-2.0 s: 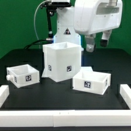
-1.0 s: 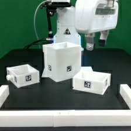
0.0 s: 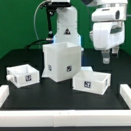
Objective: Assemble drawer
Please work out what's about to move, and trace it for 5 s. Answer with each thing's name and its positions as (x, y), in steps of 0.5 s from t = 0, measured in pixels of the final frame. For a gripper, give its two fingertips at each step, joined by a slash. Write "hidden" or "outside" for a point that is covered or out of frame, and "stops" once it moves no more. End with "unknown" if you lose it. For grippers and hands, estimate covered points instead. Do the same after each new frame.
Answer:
shallow white drawer tray: (91, 82) (92, 82) (93, 82) (94, 81) (98, 78) (103, 77) (105, 77) stops
gripper: (108, 62)/(114, 59) (107, 69)/(112, 65) (102, 79)/(108, 73) (104, 77)/(106, 75) (111, 72)/(111, 72) (116, 71)/(116, 70) (115, 72)/(117, 69) (94, 43)/(101, 41) (93, 41)/(100, 39) (73, 29)/(84, 29) (72, 29)/(83, 28)

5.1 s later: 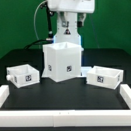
tall white drawer housing: (62, 61) (62, 61) (62, 61) (62, 61) (62, 61) (61, 60) (59, 56) (60, 53) (56, 58) (54, 60) (63, 67)
gripper: (67, 27)/(79, 27) (60, 24)/(73, 25) (47, 31)/(61, 30) (45, 55)/(59, 51) (47, 55)/(58, 52) (52, 54)/(53, 53) (49, 47)/(50, 46) (52, 45)/(52, 44) (46, 50)/(47, 49) (47, 52)/(48, 51) (64, 59)/(64, 58)

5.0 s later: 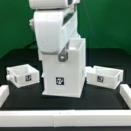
tall white drawer housing: (63, 67) (63, 70) (76, 74) (92, 80) (107, 85) (113, 87) stops
gripper: (64, 59)/(64, 58) (62, 60)/(63, 60) (98, 68)/(98, 68) (96, 71)/(96, 70) (113, 79)/(113, 79) (120, 82)/(120, 81) (123, 83)/(123, 82) (123, 85)/(119, 77) (98, 46)/(94, 40) (92, 49)/(89, 43) (57, 45)/(56, 41)

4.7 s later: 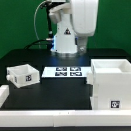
white drawer tray with knob: (23, 75) (23, 75) (23, 75) (23, 75) (23, 75) (23, 75) (23, 75) (23, 76) (24, 76) (32, 76) (35, 79)
gripper: (78, 50)/(75, 44) (58, 46)/(56, 41) (38, 51)/(35, 45) (29, 54)/(28, 48) (18, 60)/(13, 54) (17, 63)/(11, 57) (16, 73)/(11, 66) (15, 73)/(12, 68) (13, 71)/(13, 70) (25, 68)/(25, 67) (28, 71)/(28, 70)

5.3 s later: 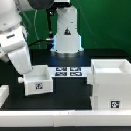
white drawer tray with knob: (37, 80) (47, 87) (53, 90) (45, 89) (57, 95) (71, 96) (72, 96) (77, 97) (80, 98) (80, 99) (80, 99)
gripper: (29, 70)/(29, 70) (47, 75)/(48, 75) (49, 77)/(49, 76) (42, 77)/(42, 77) (53, 83)/(53, 82) (65, 84)/(65, 83) (64, 84)/(64, 83) (70, 86)/(69, 85) (73, 86)/(73, 86) (73, 87)/(73, 86) (73, 87)/(73, 87)

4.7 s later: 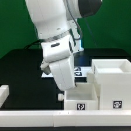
white drawer tray with knob: (80, 99) (81, 99) (81, 99) (82, 99) (84, 100) (89, 100) (93, 100) (93, 101) (93, 101) (95, 101) (96, 101)
gripper: (73, 87)/(73, 87) (73, 87)/(73, 87) (74, 87)/(74, 86) (73, 88)/(73, 87) (73, 89)/(73, 88) (79, 89)/(79, 88) (83, 89)/(83, 88) (80, 86)/(78, 78) (62, 92)/(61, 80) (66, 99)/(64, 86) (73, 99)/(71, 87)

